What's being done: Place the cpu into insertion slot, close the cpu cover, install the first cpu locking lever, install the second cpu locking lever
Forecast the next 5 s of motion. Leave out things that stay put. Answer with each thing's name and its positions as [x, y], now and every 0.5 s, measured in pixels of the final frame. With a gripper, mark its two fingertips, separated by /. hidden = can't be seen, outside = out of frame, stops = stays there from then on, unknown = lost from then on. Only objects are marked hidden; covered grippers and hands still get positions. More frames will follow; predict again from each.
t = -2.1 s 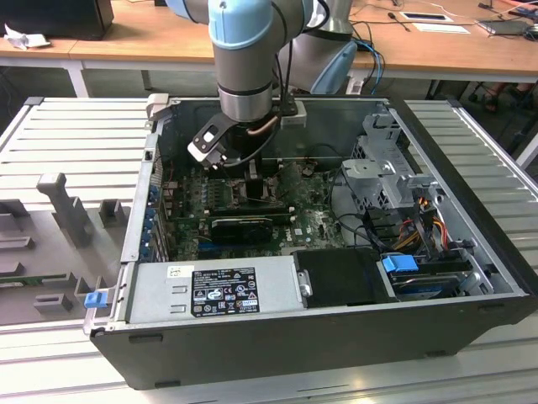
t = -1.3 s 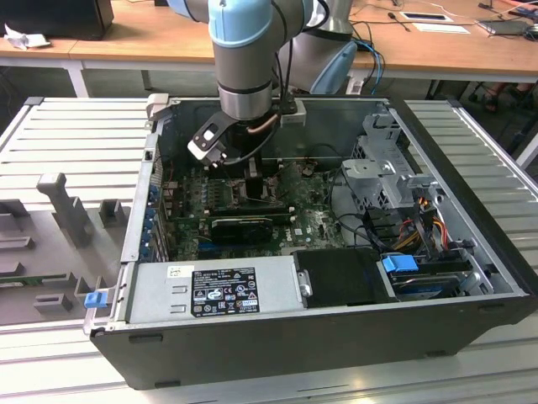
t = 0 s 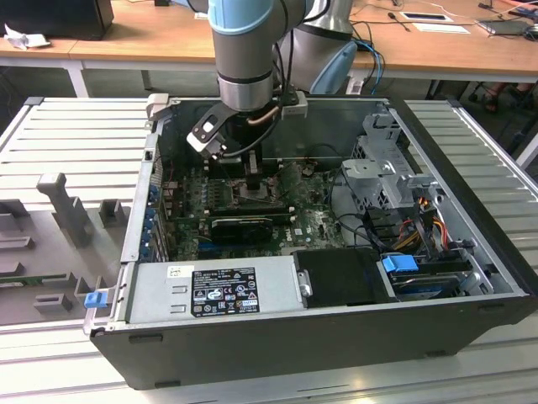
gripper: [254, 192]/[253, 185] [254, 188]/[254, 187] [254, 187]/[254, 187] [254, 187]/[254, 186] [258, 187]/[258, 187] [261, 187]/[261, 187] [262, 180]/[262, 180] [262, 178]/[262, 177] [264, 177]/[264, 177] [269, 177]/[269, 177] [271, 176]/[271, 176]

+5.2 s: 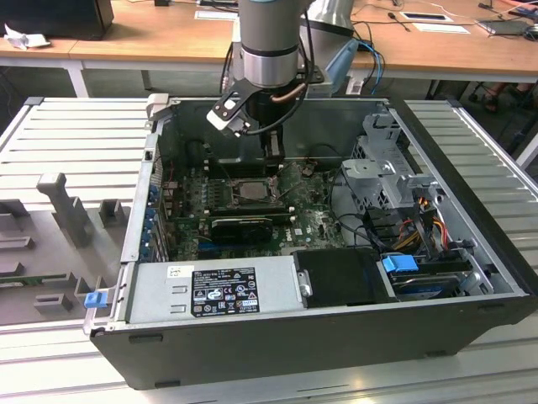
gripper: [271, 175]/[271, 174] [271, 172]/[271, 172] [272, 172]/[272, 172] [274, 172]/[274, 171] [278, 171]/[278, 171] [279, 170]/[279, 170] [282, 170]/[282, 169] [286, 169]/[286, 169] [291, 169]/[291, 169] [295, 169]/[295, 169] [298, 169]/[298, 169]

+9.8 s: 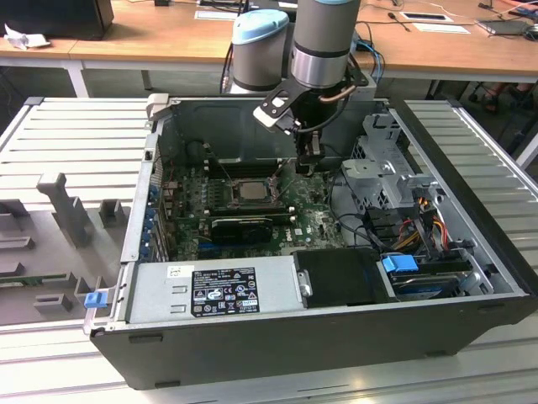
gripper: [302, 174]/[301, 173] [300, 174]/[300, 173] [300, 174]/[300, 173] [299, 174]/[299, 173] [298, 174]/[298, 173] [297, 174]/[297, 174] [294, 174]/[294, 174] [292, 174]/[292, 174] [289, 174]/[289, 174] stops

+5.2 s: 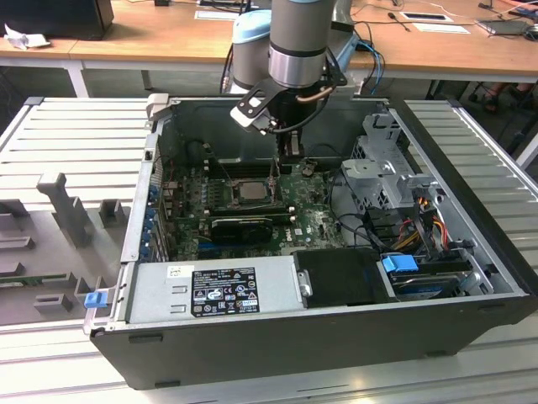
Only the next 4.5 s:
metal CPU socket cover: [272, 177] [272, 177] [270, 177] [266, 178] [254, 189] stops
gripper: [284, 174]/[284, 174] [284, 174]/[284, 174] [283, 174]/[283, 174] [282, 174]/[282, 174] [280, 175]/[280, 175] [275, 179]/[275, 179] [261, 181]/[261, 180] [256, 181]/[256, 181] [252, 181]/[252, 181] [250, 181]/[250, 181]

